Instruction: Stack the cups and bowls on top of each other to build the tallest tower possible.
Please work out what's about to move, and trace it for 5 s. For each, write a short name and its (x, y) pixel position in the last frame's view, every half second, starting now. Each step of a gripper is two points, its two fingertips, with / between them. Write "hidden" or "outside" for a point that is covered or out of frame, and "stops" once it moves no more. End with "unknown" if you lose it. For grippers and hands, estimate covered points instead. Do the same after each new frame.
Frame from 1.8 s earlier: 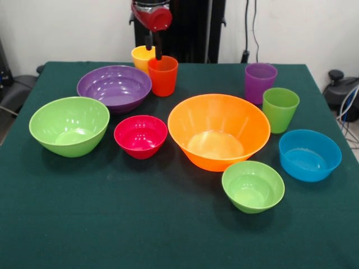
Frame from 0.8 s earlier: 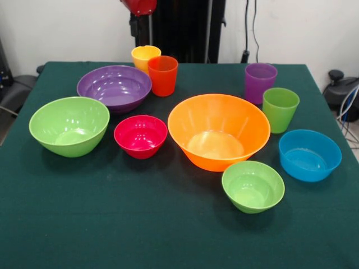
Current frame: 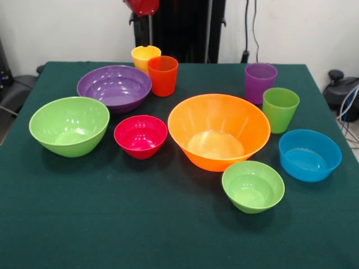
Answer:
gripper: (136, 34)/(142, 42) (140, 35)/(145, 41) (145, 35)/(149, 41) (152, 38)/(155, 44) (158, 45)/(162, 51) (154, 53)/(157, 59) (149, 55)/(151, 61) (153, 54)/(156, 60) (156, 55)/(159, 61) (153, 56)/(157, 63) (151, 57)/(155, 64)

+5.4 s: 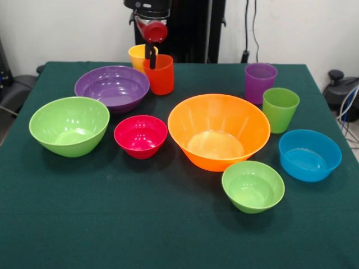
gripper: (147, 57)/(150, 64) (144, 54)/(148, 62) (148, 51)/(153, 58) (145, 49)/(150, 56) (142, 48)/(146, 55) (142, 46)/(146, 54) (142, 48)/(146, 56) (145, 55)/(148, 63) (148, 58)/(151, 65) stops

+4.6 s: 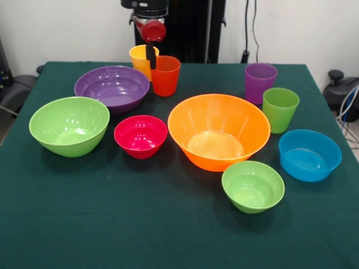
gripper: (149, 58)/(152, 65) (150, 58)/(153, 65) (149, 53)/(152, 60) (149, 52)/(153, 59) (149, 51)/(153, 59) (146, 48)/(150, 56) (144, 48)/(148, 55) (143, 49)/(145, 56) (146, 49)/(148, 55) (151, 50)/(153, 56) (151, 51)/(154, 56)

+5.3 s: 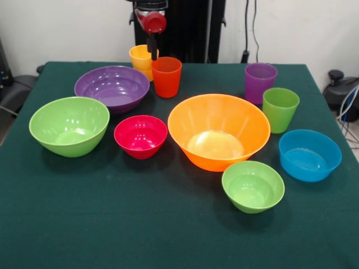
red-orange cup: (167, 77) (167, 77) (172, 79) (178, 82) stops
gripper: (150, 51)/(154, 56) (151, 51)/(154, 56) (157, 52)/(161, 58) (164, 55)/(168, 60) (164, 55)/(169, 60) (166, 55)/(171, 61) (167, 53)/(172, 59) (173, 49)/(178, 55) (171, 50)/(177, 55) (174, 52)/(179, 57) (179, 55)/(185, 60)

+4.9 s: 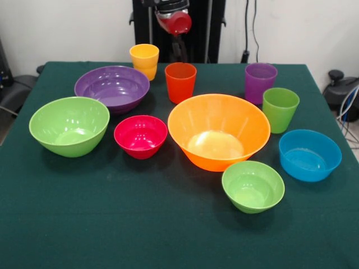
red-orange cup: (181, 83) (181, 83) (180, 83) (179, 81) (178, 77) (177, 77) (177, 83) (175, 92) (180, 97) (183, 99) (183, 99)
gripper: (177, 54)/(183, 59) (178, 59)/(184, 63) (176, 62)/(181, 66) (175, 60)/(181, 65) (174, 61)/(179, 67) (171, 63)/(176, 69) (171, 66)/(175, 72) (174, 73)/(177, 78) (187, 75)/(191, 79) (191, 76)/(195, 79) (188, 79)/(192, 83)

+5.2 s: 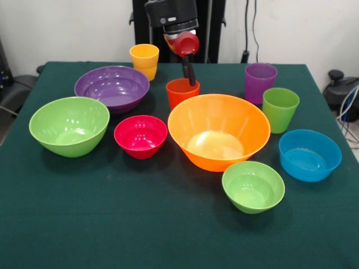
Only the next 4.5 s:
gripper: (188, 79)/(192, 83) (188, 77)/(192, 81) (180, 69)/(184, 74) (176, 66)/(176, 66) (173, 66)/(173, 66) (172, 67)/(172, 67) (171, 72)/(171, 72) (184, 75)/(184, 75) (191, 75)/(193, 77) (192, 76)/(192, 76)

